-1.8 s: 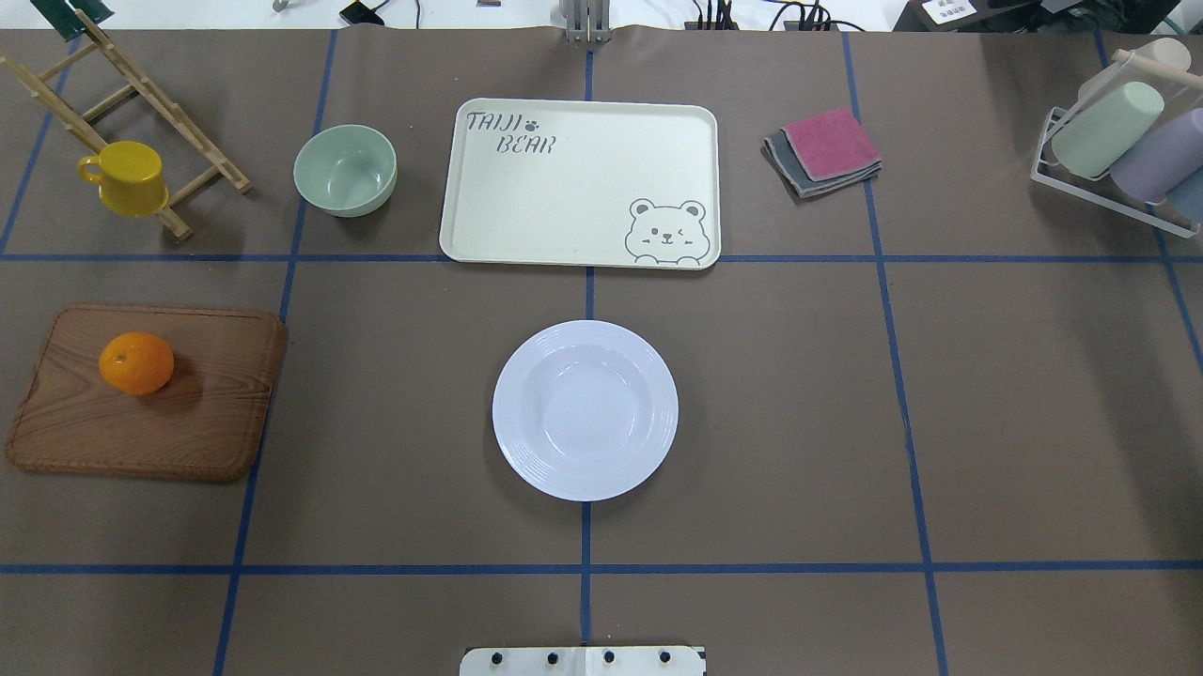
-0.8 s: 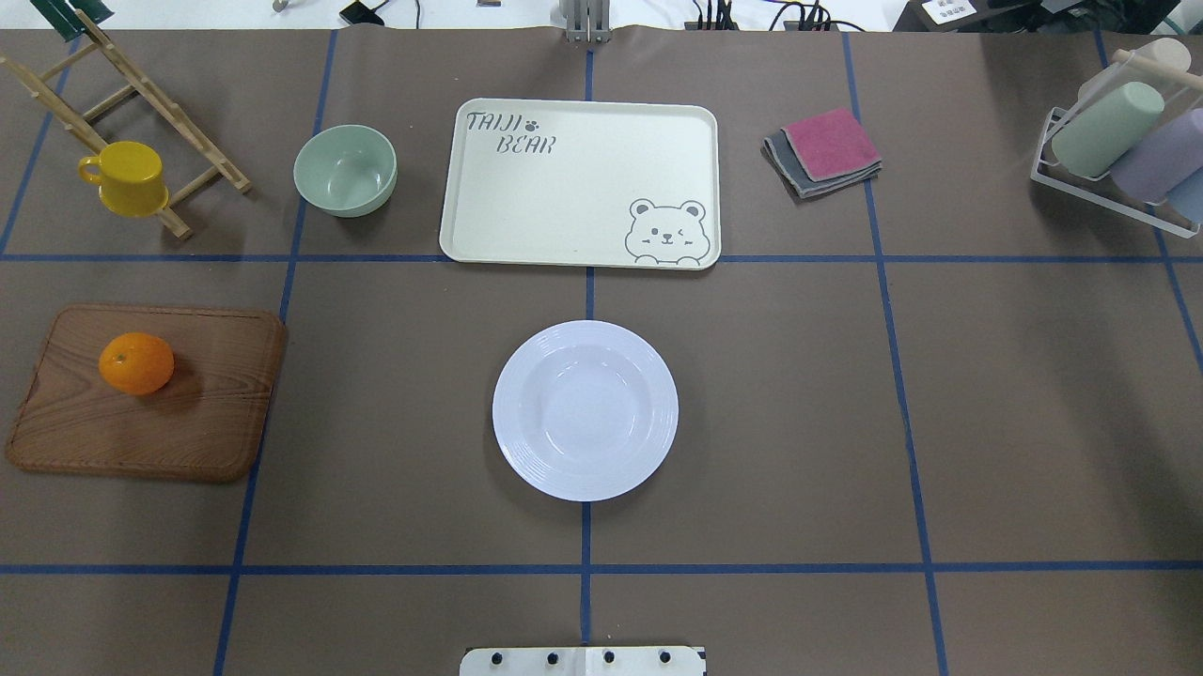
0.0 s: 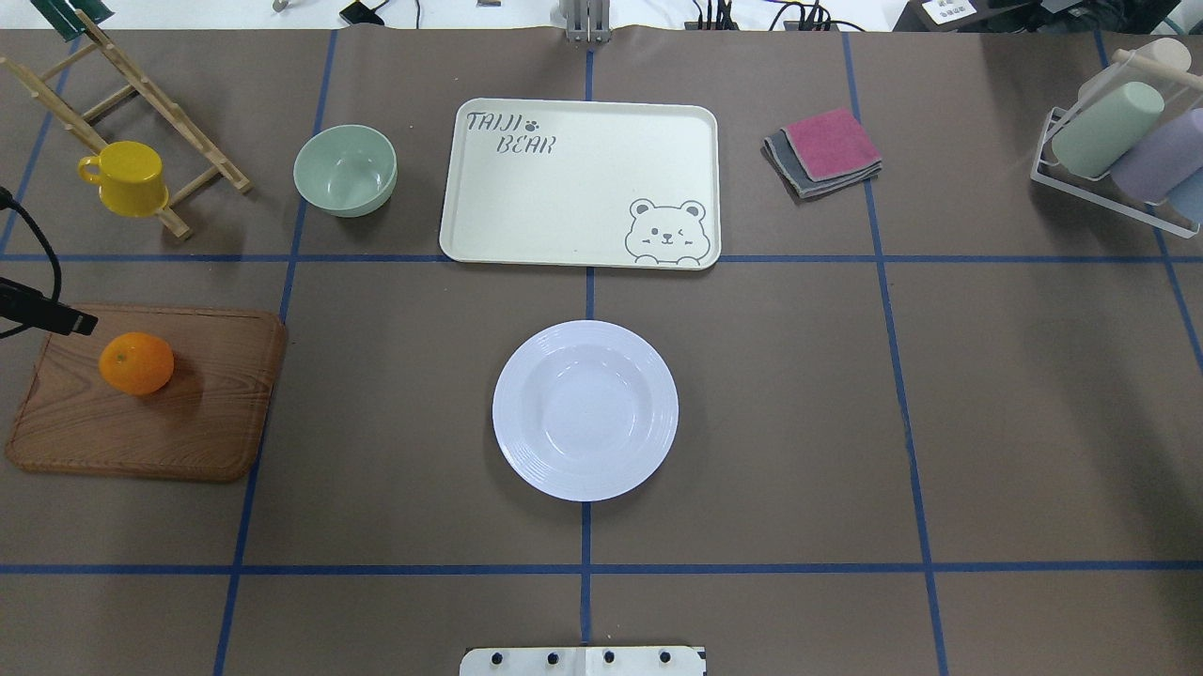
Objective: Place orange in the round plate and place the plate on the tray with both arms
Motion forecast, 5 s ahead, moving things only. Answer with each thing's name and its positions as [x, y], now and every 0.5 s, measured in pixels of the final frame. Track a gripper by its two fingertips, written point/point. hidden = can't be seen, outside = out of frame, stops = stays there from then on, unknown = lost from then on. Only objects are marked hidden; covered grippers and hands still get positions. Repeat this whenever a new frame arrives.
orange: [137, 362] [138, 362] [139, 362] [139, 362] [154, 360] [217, 333] [431, 360] [529, 371] [576, 382] stops
robot's left gripper: [28, 298]/[89, 325] [81, 342]/[144, 365] [93, 354]/[155, 377] [110, 350]/[171, 373] [134, 351]/[183, 372] [203, 329]/[257, 343] [405, 356]/[465, 359] [529, 368]/[587, 367] [549, 382]/[608, 382] [536, 383]/[607, 386] [377, 298]/[450, 314]
robot's right gripper: outside outside outside outside outside outside outside outside outside outside [1179, 278]/outside

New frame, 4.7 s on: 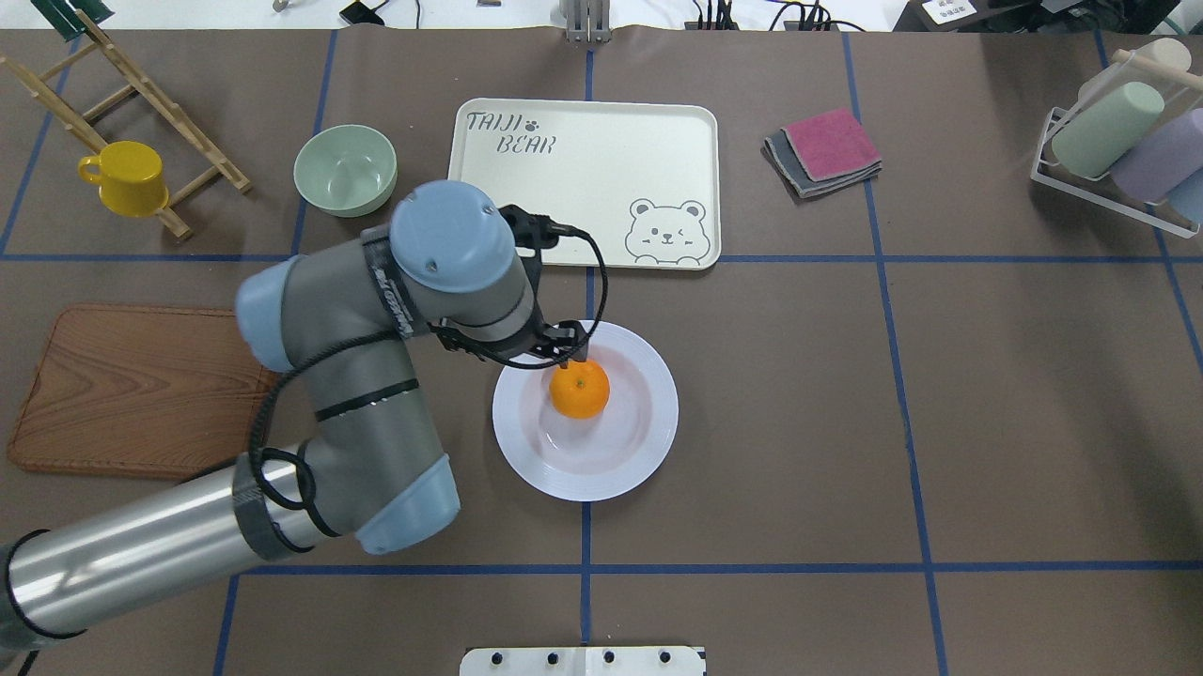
orange: [579, 389] [579, 389] [579, 389] [579, 389] [579, 389] [579, 389] [579, 389] [579, 388] [570, 377] [560, 365] [548, 350]
white round plate: [585, 409] [585, 409] [585, 409] [585, 409] [585, 409] [585, 409] [585, 409] [584, 409] [576, 398] [568, 387] [566, 369]
robot's left gripper: [483, 349]/[556, 357] [245, 251]/[317, 279] outside/[26, 248] outside outside outside stops
robot's right gripper: outside [1134, 262]/[1195, 247] [1012, 259]/[1070, 260] [876, 277]/[936, 294] [767, 338]/[825, 369] [673, 394]/[723, 435] [642, 408]/[691, 446] [623, 411]/[666, 444] [624, 419]/[646, 436] [628, 405]/[639, 414] [624, 371]/[626, 373]

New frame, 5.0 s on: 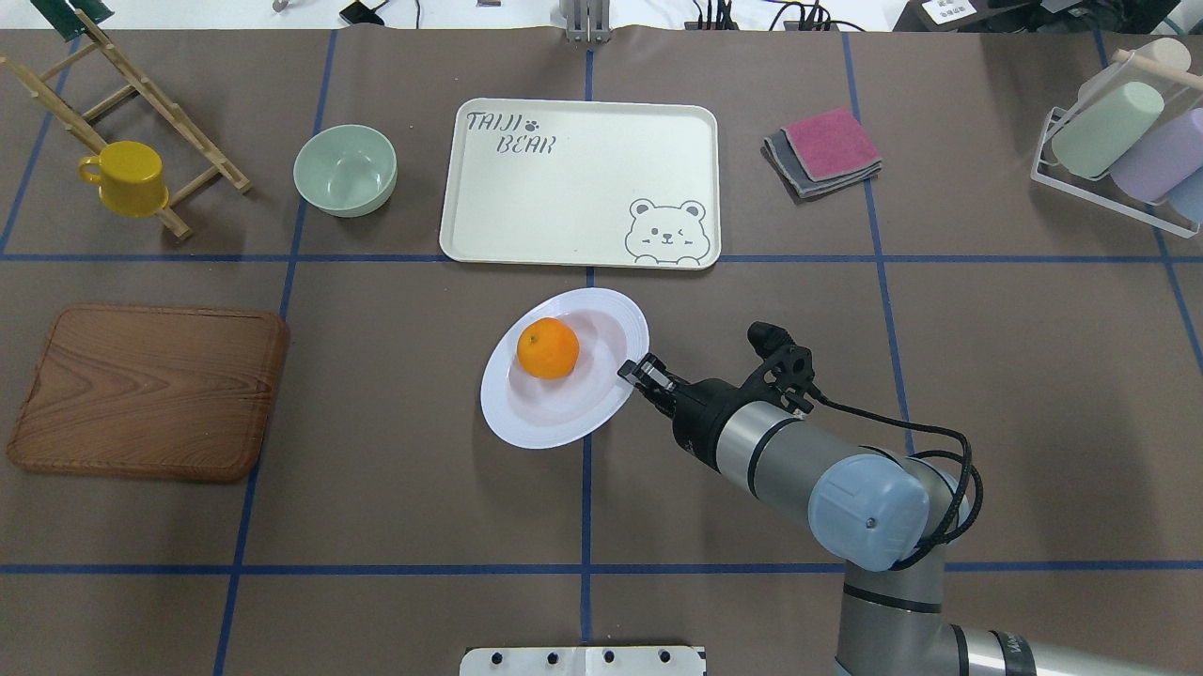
orange: [547, 349] [530, 304] [539, 215] [565, 146] [587, 133] [612, 157] [595, 174] [602, 172] [602, 157] stops
white round plate: [566, 368] [549, 328] [551, 237] [569, 162] [579, 145] [579, 163] stops
robot's right gripper: [624, 370]/[626, 372] [616, 336]/[617, 338] [612, 253]/[614, 256] [615, 173]/[615, 176] [611, 164]/[617, 177] [603, 188]/[652, 230] [716, 168]/[787, 189] [923, 143]/[996, 145] [1166, 205]/outside outside outside

